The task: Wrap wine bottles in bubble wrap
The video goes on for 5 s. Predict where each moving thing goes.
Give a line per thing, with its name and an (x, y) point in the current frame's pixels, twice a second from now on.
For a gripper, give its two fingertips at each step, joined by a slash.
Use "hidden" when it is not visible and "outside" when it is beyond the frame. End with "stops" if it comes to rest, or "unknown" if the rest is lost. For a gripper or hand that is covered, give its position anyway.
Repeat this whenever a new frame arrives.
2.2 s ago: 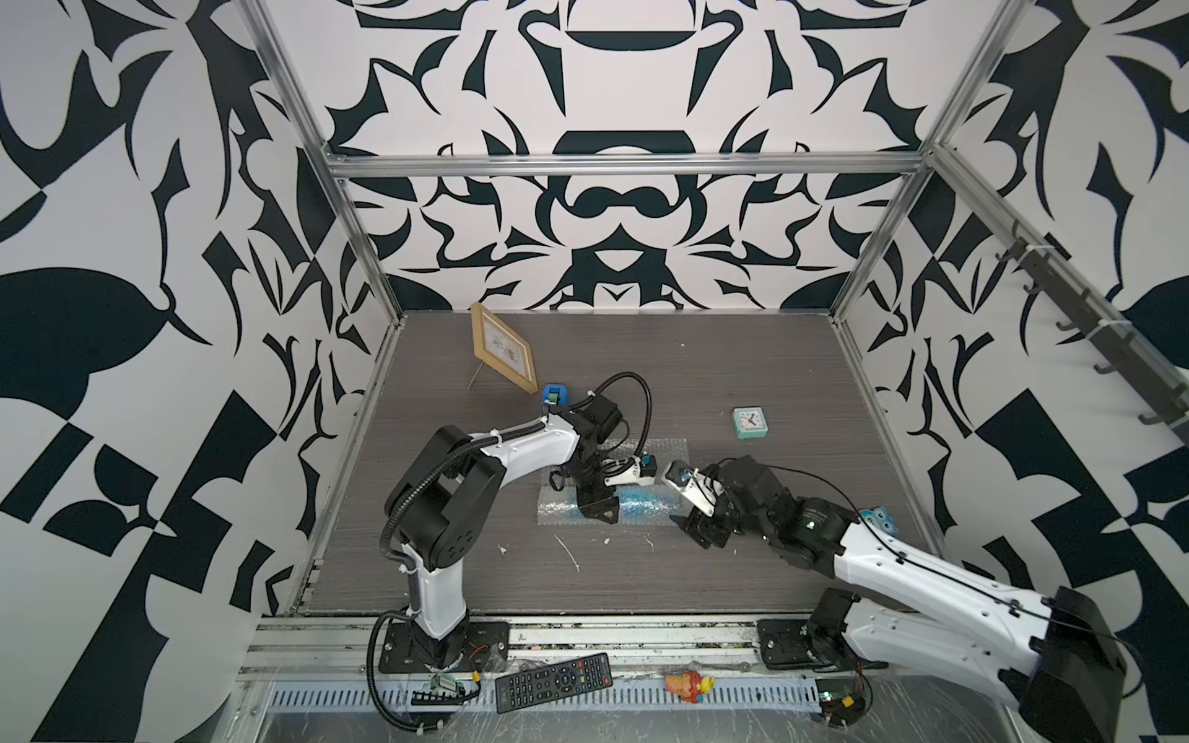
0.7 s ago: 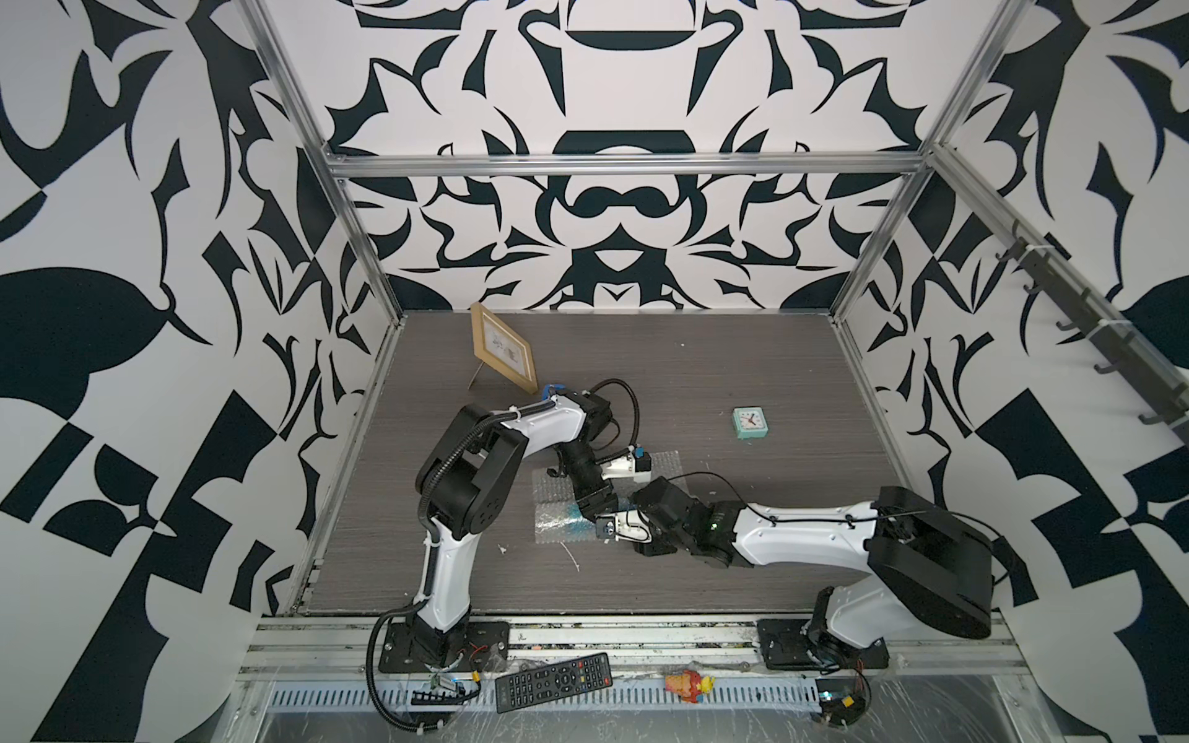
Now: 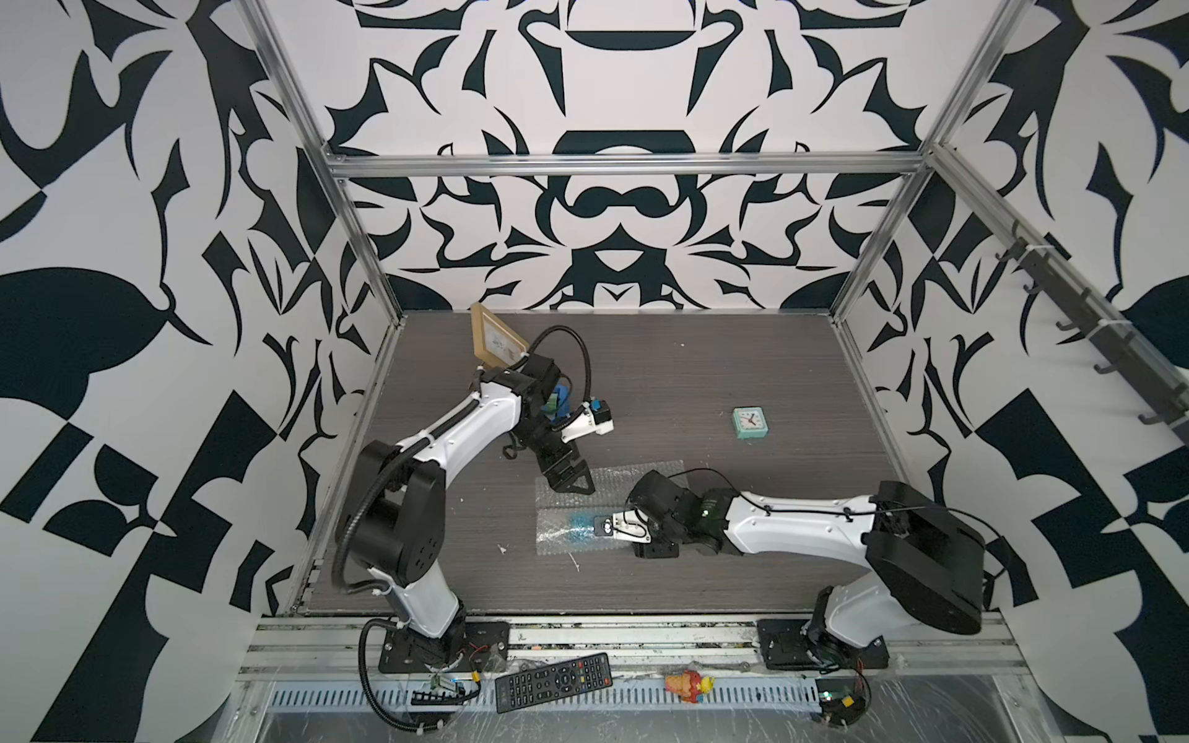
blue wine bottle: (611, 528) (615, 522) (613, 520) (615, 520) (617, 520) (617, 517) (612, 510) (610, 506) (613, 507) (619, 505) (622, 504)
robot's left gripper: (578, 459)/(592, 492) (530, 431)/(556, 474) (592, 495)/(593, 550) (613, 495)/(606, 543) (617, 500)/(612, 529) (617, 504)/(612, 533) (607, 497)/(613, 524) (608, 493)/(627, 511) (609, 495)/(635, 501) (612, 498)/(638, 494) (614, 499)/(637, 488)
robot's right gripper: (631, 544)/(630, 514) (624, 541)/(627, 517) (619, 536)/(625, 521) (618, 536)/(625, 522) (620, 536)/(628, 519) (631, 520)/(644, 495) (672, 459)/(703, 449) (687, 465)/(715, 477) (679, 478)/(704, 494) (662, 498)/(688, 513) (638, 514)/(668, 527)

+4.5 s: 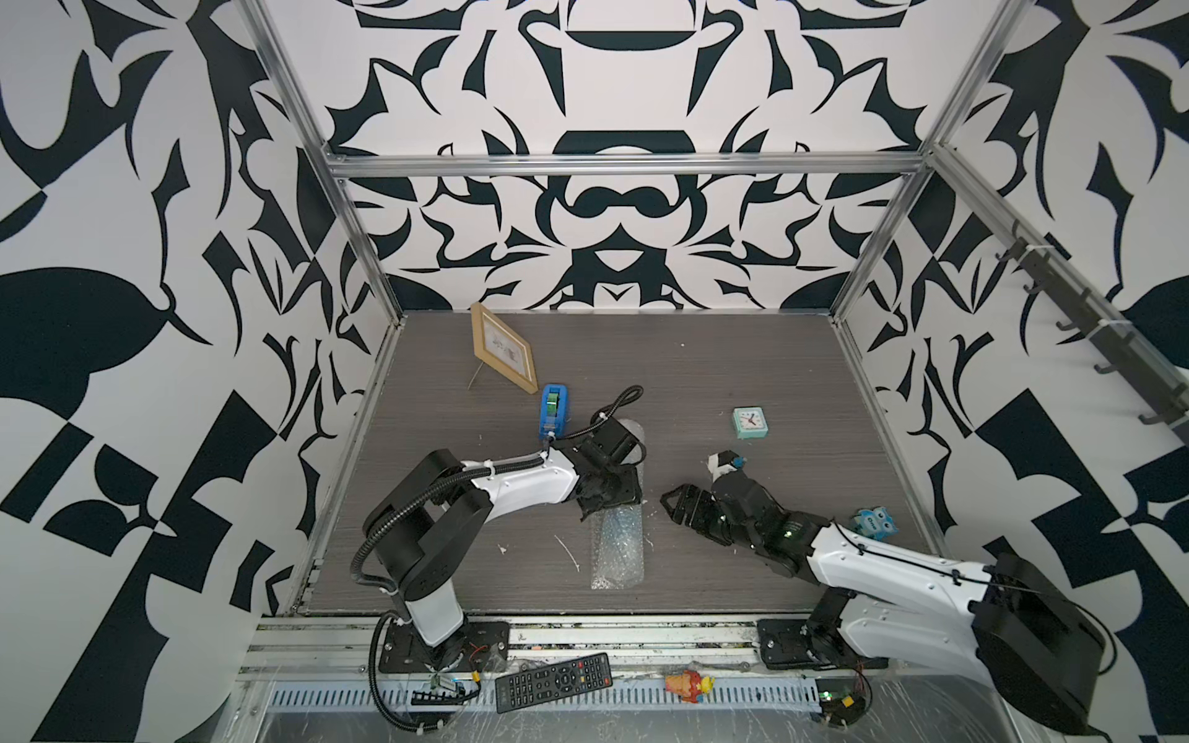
blue wine bottle: (619, 505) (622, 504) (623, 504) (621, 505) (617, 505) (615, 504) (630, 488) (647, 471) (655, 467) stops
clear bubble wrap sheet: (619, 505) (622, 504) (623, 504) (621, 505) (617, 505) (615, 504) (630, 488) (647, 471) (654, 467) stops
robot's left gripper: (612, 498)/(638, 494) (614, 499)/(637, 488) (615, 499)/(636, 486) (609, 501)/(634, 487) (580, 491)/(608, 477) (575, 484)/(592, 475) (593, 472)/(607, 463) (621, 438)/(631, 432) (630, 425)/(648, 420) (604, 405)/(624, 401) (519, 431)/(534, 421)
robot's right gripper: (662, 498)/(688, 513) (638, 514)/(668, 527) (626, 513)/(655, 523) (615, 518)/(642, 522) (606, 523)/(631, 523) (606, 524)/(635, 524) (611, 519)/(638, 520) (631, 487)/(658, 492) (651, 473)/(687, 478) (654, 462)/(692, 463) (626, 434)/(653, 432)

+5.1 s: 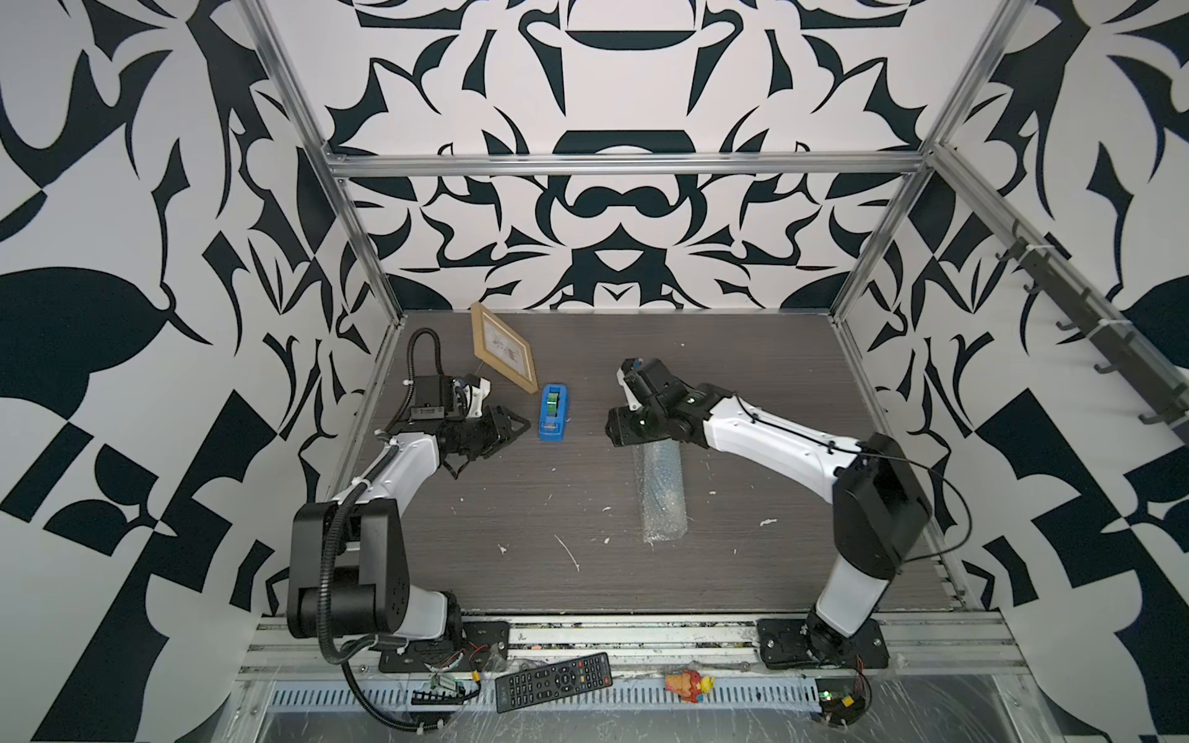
robot's left gripper: (517, 435)/(530, 425) (532, 440)/(540, 429) (544, 437)/(551, 427) (551, 431)/(553, 425) (551, 431)/(552, 431) (550, 436)/(550, 436) (551, 453)/(551, 452) (552, 457)/(552, 456) (554, 460)/(554, 459) (551, 468)/(552, 467) (536, 470)/(537, 470)
robot's right gripper: (604, 429)/(629, 426) (564, 419)/(578, 418) (556, 413)/(568, 413) (552, 412)/(563, 412) (551, 413)/(559, 413) stops

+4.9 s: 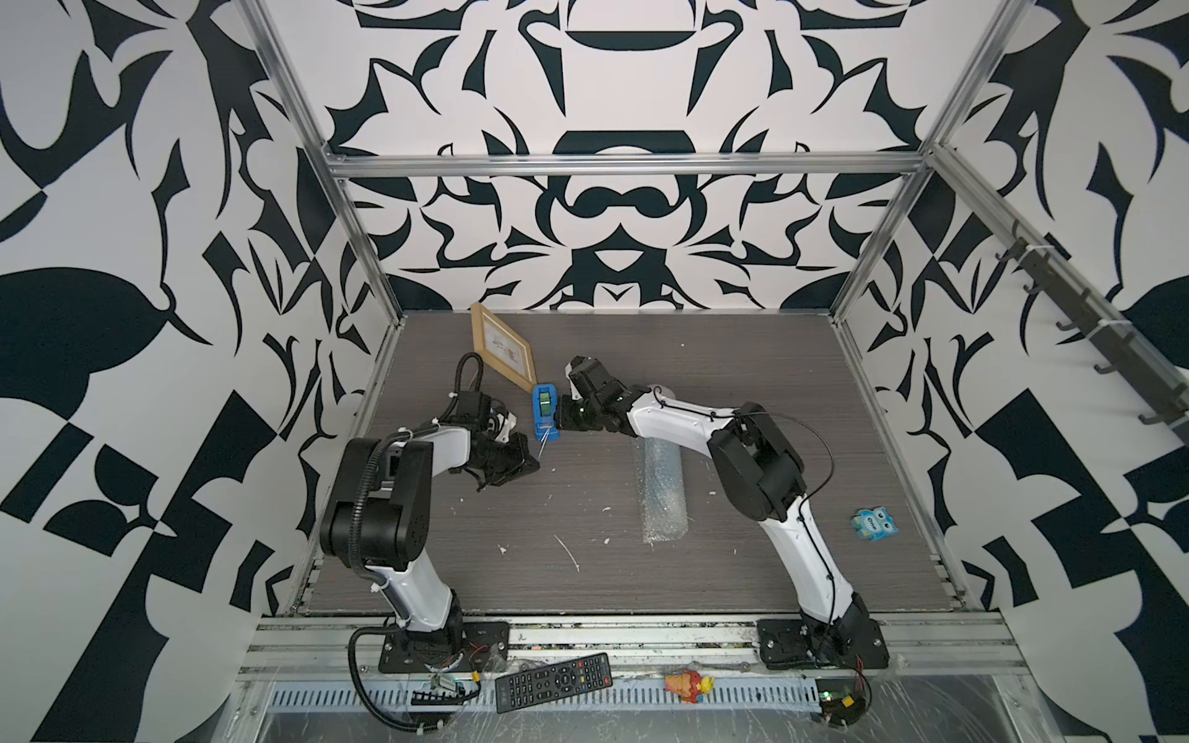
robot's left gripper: (537, 468)/(537, 468) (527, 485)/(528, 484) (546, 432)/(546, 432) (606, 450)/(606, 450) (581, 454)/(581, 455) (549, 468)/(550, 469) (536, 476)/(537, 477) (538, 480)/(539, 480) (540, 482)/(541, 482) (544, 479)/(545, 479) (567, 471)/(568, 472)
robot's right gripper: (550, 414)/(553, 415) (551, 415)/(554, 416) (580, 386)/(596, 385) (670, 391)/(696, 391) (679, 434)/(709, 438) (633, 448)/(674, 443) (609, 449)/(650, 433) (627, 458)/(666, 441) (642, 461)/(671, 449) (650, 458)/(670, 453) (655, 463)/(672, 460)

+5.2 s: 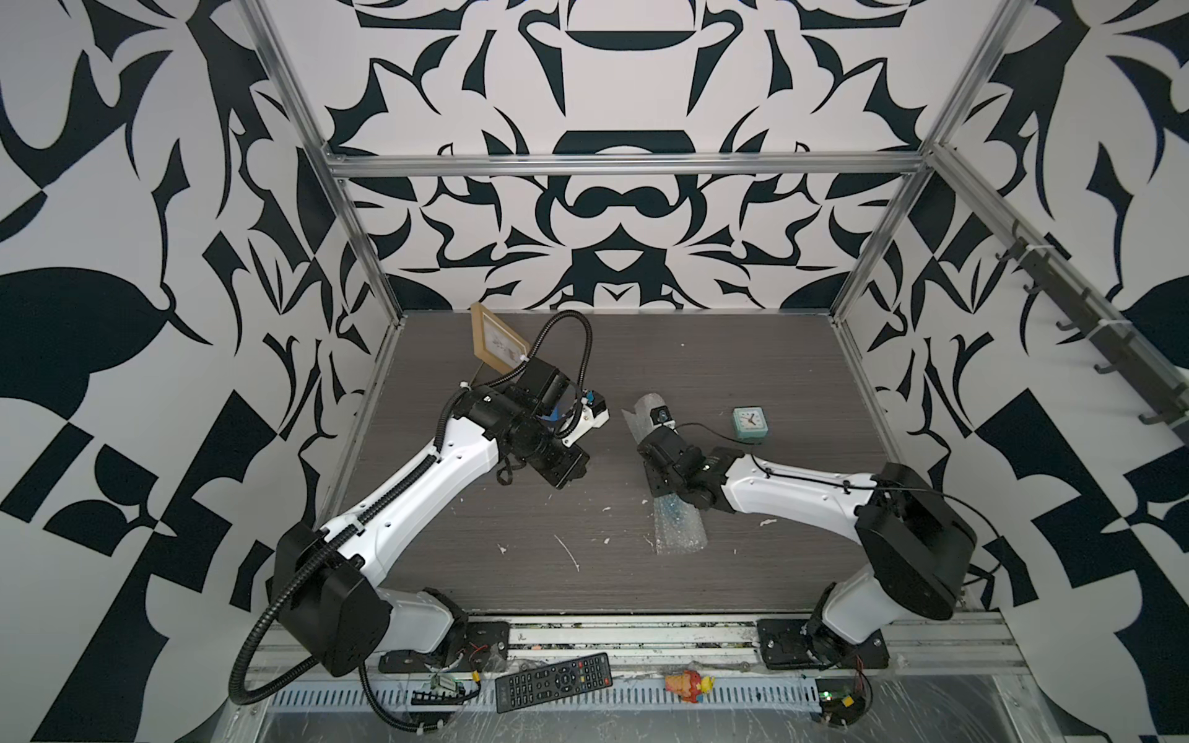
robot's left gripper: (582, 473)/(583, 473) (607, 470)/(607, 471) (567, 469)/(568, 470) (555, 484)/(556, 485) (550, 486)/(550, 486) (545, 485)/(545, 485) (544, 484)/(545, 484) (546, 486)/(547, 486) (566, 479)/(567, 479) (591, 477)/(592, 478) (602, 477)/(603, 477)
robot's right gripper: (652, 467)/(668, 463) (650, 465)/(661, 461) (632, 486)/(664, 472) (646, 469)/(693, 459) (621, 496)/(662, 476) (633, 496)/(672, 476) (652, 496)/(686, 482) (658, 497)/(680, 488) (645, 510)/(669, 503) (642, 508)/(663, 502) (651, 506)/(673, 499)

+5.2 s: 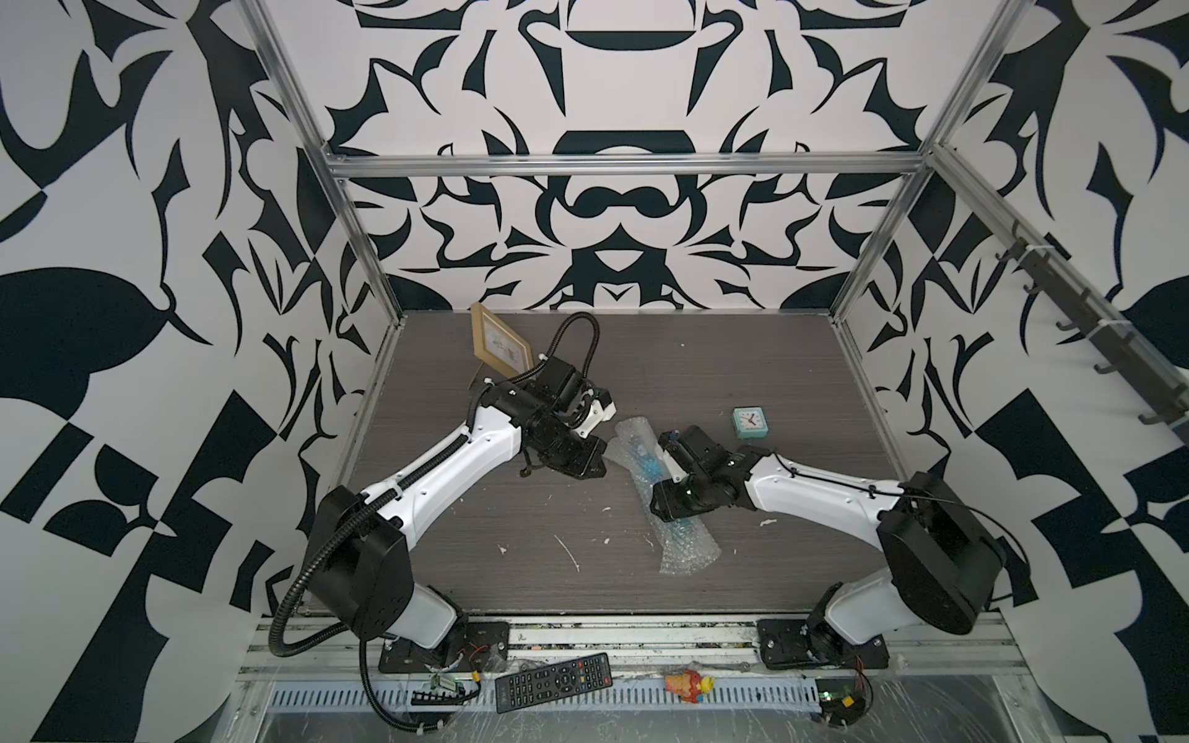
robot's left gripper: (603, 473)/(604, 474) (598, 471)/(598, 471) (598, 468)/(599, 468) (598, 468)/(598, 468) (614, 464)/(614, 465) (655, 459)/(655, 460) (665, 455)/(666, 455) (672, 449)/(673, 449) (682, 440)/(682, 440) (694, 447)/(695, 447) (677, 461)/(678, 461)

